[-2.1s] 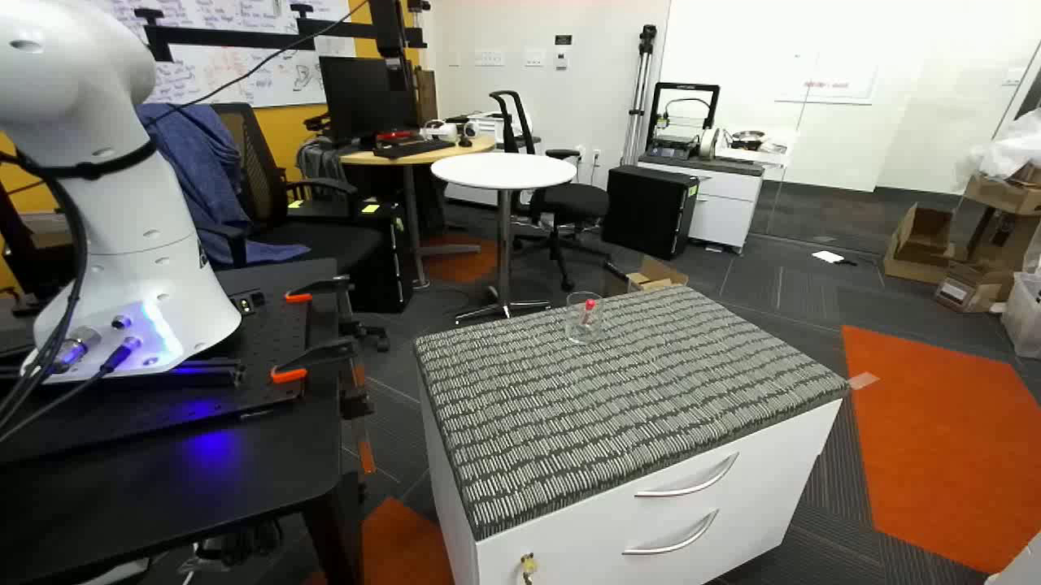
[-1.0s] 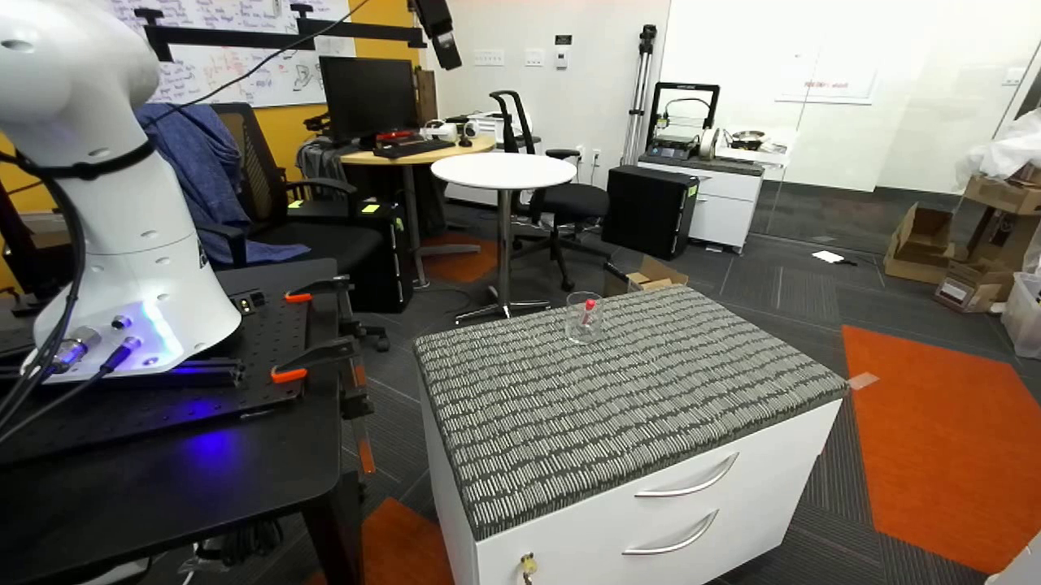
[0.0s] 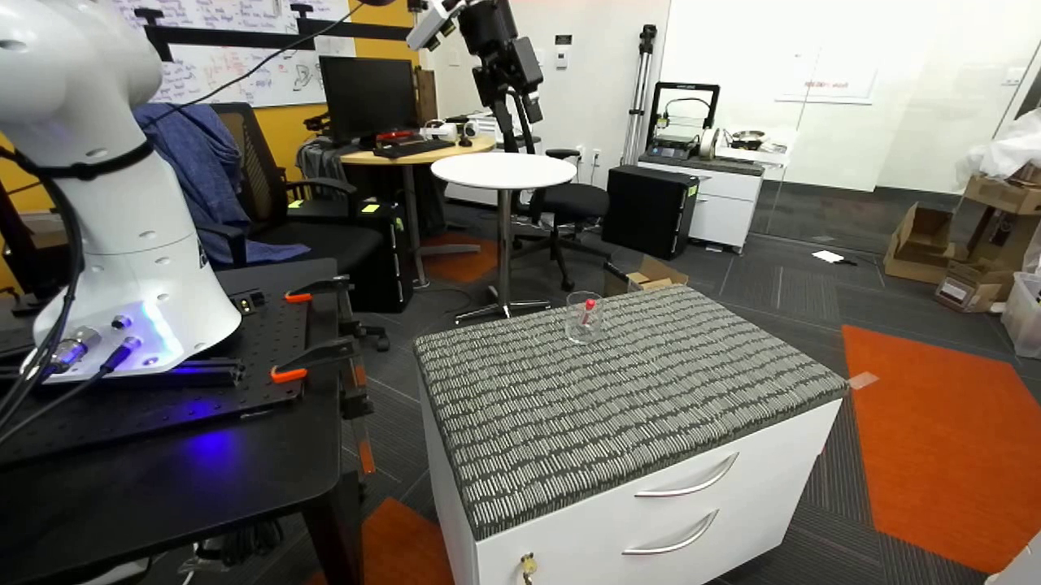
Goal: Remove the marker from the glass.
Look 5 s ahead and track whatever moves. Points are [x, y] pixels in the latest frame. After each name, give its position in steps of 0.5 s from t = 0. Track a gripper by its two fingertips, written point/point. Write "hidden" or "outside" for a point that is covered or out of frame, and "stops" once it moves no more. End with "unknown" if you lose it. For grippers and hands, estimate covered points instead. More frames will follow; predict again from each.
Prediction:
gripper: [537, 121]/[510, 130] [560, 145]/[525, 156] [573, 177]/[535, 190] [580, 208]/[541, 220] [594, 230]/[556, 240] [596, 233]/[557, 243] [599, 249]/[559, 258] [607, 255]/[565, 264] [603, 268]/[562, 277] [600, 279]/[569, 285] [598, 289]/[574, 293]

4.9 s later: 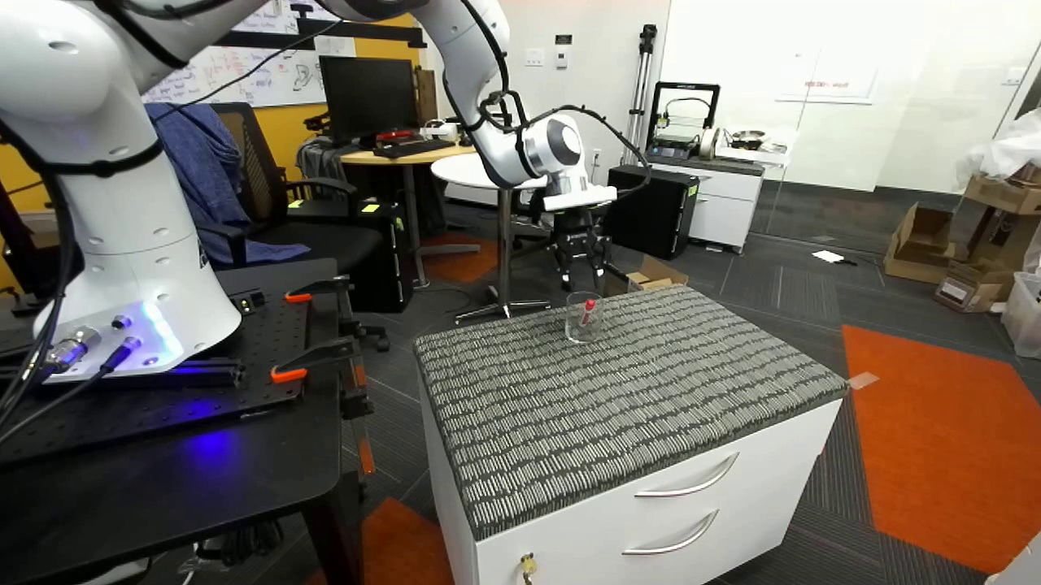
red and white marker: [587, 317] [588, 317] [588, 317] [589, 316] [589, 315] [592, 306] [594, 286] [597, 271] [610, 276] [634, 307] [654, 329]
gripper: [597, 288]/[574, 292] [601, 298]/[576, 301] [600, 301]/[581, 304] [597, 302]/[589, 303] [597, 301]/[590, 302] [600, 289]/[593, 290] [602, 269]/[595, 270] [602, 252]/[594, 253] [612, 259]/[603, 260] [631, 291]/[623, 293] [646, 322]/[639, 323]

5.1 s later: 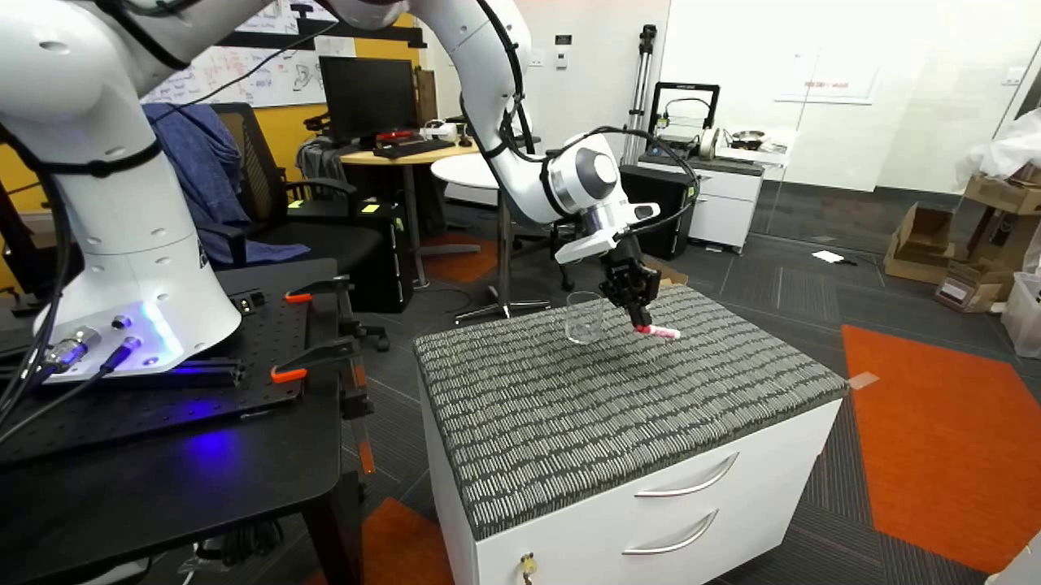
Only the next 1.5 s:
red and white marker: [657, 332] [639, 369] stops
gripper: [647, 324]/[640, 324] [656, 318]/[631, 321] [648, 303]/[617, 305] [627, 289]/[596, 288]

